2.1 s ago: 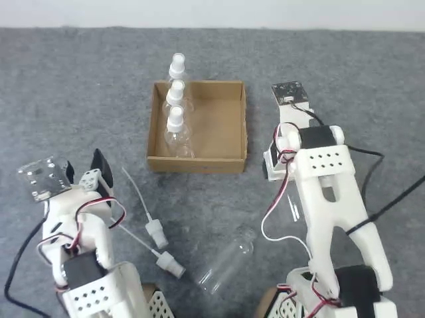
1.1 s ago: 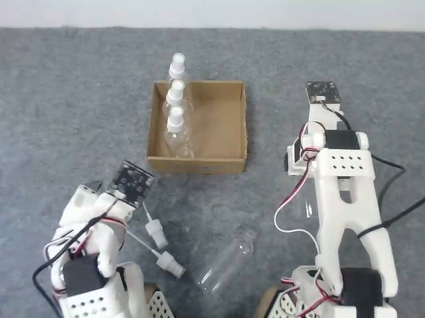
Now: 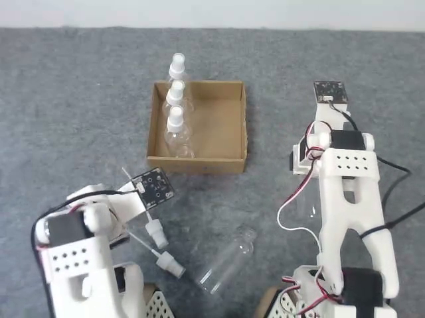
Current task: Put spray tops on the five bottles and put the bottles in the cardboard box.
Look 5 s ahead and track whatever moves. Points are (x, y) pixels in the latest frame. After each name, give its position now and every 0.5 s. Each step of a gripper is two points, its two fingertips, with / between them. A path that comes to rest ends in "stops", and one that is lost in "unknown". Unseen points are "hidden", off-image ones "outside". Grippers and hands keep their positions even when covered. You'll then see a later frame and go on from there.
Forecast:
left gripper: (117, 207)/(129, 235) (135, 210)/(138, 241) (152, 211)/(150, 238) (159, 211)/(160, 232) (167, 213)/(171, 225) (168, 212)/(172, 222) (171, 207)/(175, 217) (174, 191)/(178, 201) (177, 176)/(182, 186) (175, 166)/(183, 175) (173, 151)/(183, 158)
right gripper: (299, 176)/(326, 176) (305, 174)/(333, 175) (305, 174)/(332, 175) (305, 174)/(332, 175) (305, 174)/(332, 175) (305, 174)/(332, 175) (305, 174)/(332, 175) (305, 174)/(332, 175) (305, 174)/(332, 175) (306, 170)/(333, 172) (305, 167)/(335, 168)

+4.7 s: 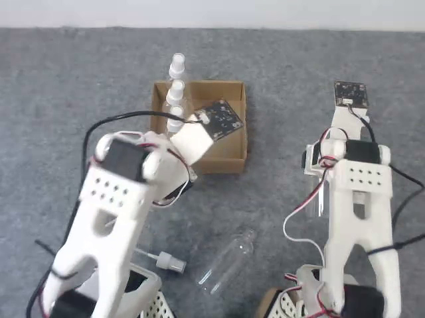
clear plastic bottle: (319, 183) (319, 179) (312, 173) (292, 171) (275, 174) (267, 176) (256, 178) (231, 178) (205, 181) (197, 184) (197, 184)
white spray top with tube: hidden hidden (159, 153) (150, 156) (141, 154) (129, 154) (120, 149) (106, 150) (100, 153) (111, 151) (123, 145)
left gripper: (174, 162)/(183, 171) (172, 143)/(184, 150) (164, 133)/(180, 138) (150, 130)/(169, 135) (135, 128)/(155, 131) (116, 132)/(138, 134) (97, 131)/(122, 131) (72, 138)/(102, 135) (60, 144)/(92, 139) (72, 138)/(102, 134) (88, 130)/(115, 127)
right gripper: (306, 169)/(334, 170) (305, 165)/(335, 166) (292, 159)/(326, 157) (270, 160)/(303, 152) (251, 167)/(283, 154) (243, 171)/(275, 155) (232, 175)/(262, 157) (204, 175)/(233, 153) (177, 182)/(203, 157) (168, 187)/(191, 159) (167, 185)/(191, 158)

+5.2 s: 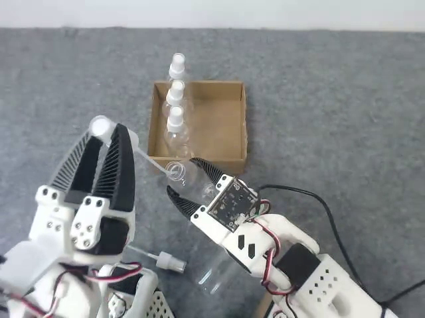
white spray top with tube: (127, 143) (138, 142) (156, 155) (171, 168) (174, 171) (173, 171) (176, 170) (178, 170) (182, 171) (190, 179) (201, 184)
left gripper: (94, 128)/(120, 124) (108, 125)/(133, 121) (122, 124)/(149, 124) (134, 124)/(162, 127) (126, 124)/(143, 126) (99, 123)/(112, 121) (115, 126)/(127, 126) (131, 129)/(143, 130) (141, 131)/(151, 133) (134, 132)/(144, 132) (168, 147)/(178, 150)
right gripper: (167, 185)/(191, 158) (167, 185)/(191, 158) (167, 185)/(191, 158) (167, 185)/(191, 158) (167, 185)/(191, 158) (167, 185)/(191, 158) (168, 185)/(191, 158) (168, 185)/(192, 158) (169, 186)/(193, 159) (174, 187)/(198, 161) (175, 187)/(199, 160)

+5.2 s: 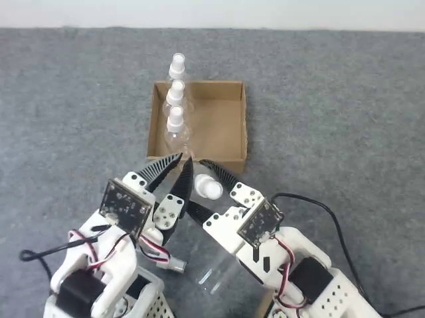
clear plastic bottle: (198, 181) (198, 182) (203, 182) (205, 185) (216, 177) (216, 177) (219, 175) (222, 172) (230, 166) (218, 150) (219, 129)
white spray top with tube: (206, 186) (203, 188) (207, 187) (208, 189) (218, 180) (218, 180) (222, 178) (226, 177) (239, 176) (221, 153) (220, 127)
left gripper: (182, 153)/(191, 157) (163, 147)/(173, 150) (114, 140)/(124, 140) (111, 155)/(122, 156) (122, 172)/(132, 173) (126, 174)/(137, 174) (127, 180)/(138, 180) (129, 185)/(139, 186) stops
right gripper: (176, 187)/(199, 160) (179, 189)/(203, 164) (185, 187)/(207, 164) (187, 192)/(209, 168) (198, 181)/(222, 159) (198, 181)/(222, 159) (200, 179)/(225, 156) (202, 176)/(228, 153) (208, 170)/(238, 144) (195, 155)/(224, 127) (197, 130)/(226, 108)

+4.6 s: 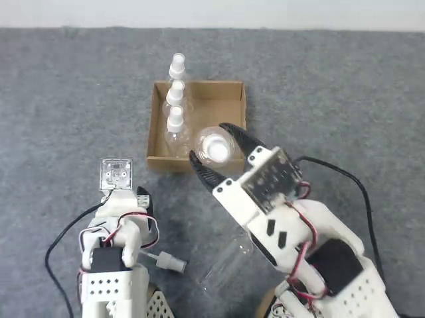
clear plastic bottle: (215, 146) (220, 124) (224, 103) (226, 86) (220, 89) (216, 92) (219, 92) (223, 92) (227, 94) stops
white spray top with tube: (216, 148) (221, 121) (226, 95) (228, 74) (221, 77) (216, 81) (219, 81) (223, 79) (227, 78) stops
right gripper: (191, 151)/(220, 124) (198, 125)/(228, 104) (205, 99)/(236, 85) (209, 78)/(241, 69) (205, 82)/(234, 73) (203, 86)/(230, 78) (205, 86)/(232, 78) (208, 90)/(237, 82) (212, 96)/(241, 86) (214, 98)/(247, 87) (216, 102)/(253, 89)

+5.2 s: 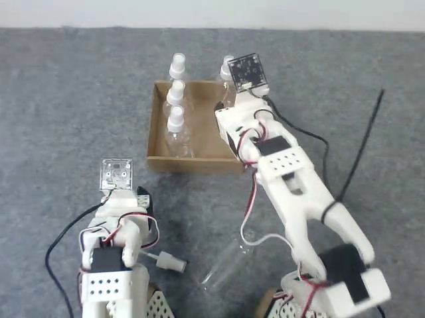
clear plastic bottle: (226, 262) (226, 262) (226, 262) (226, 262) (226, 262) hidden hidden hidden (226, 262) (232, 262) (237, 260)
right gripper: (218, 103)/(256, 91) (221, 122)/(259, 107) (223, 153)/(262, 136) (237, 193)/(276, 181) (232, 225)/(271, 219) (217, 246)/(255, 238) (206, 257)/(243, 247) (203, 259)/(240, 250) (201, 257)/(238, 250) (210, 250)/(245, 248) (222, 246)/(253, 246)

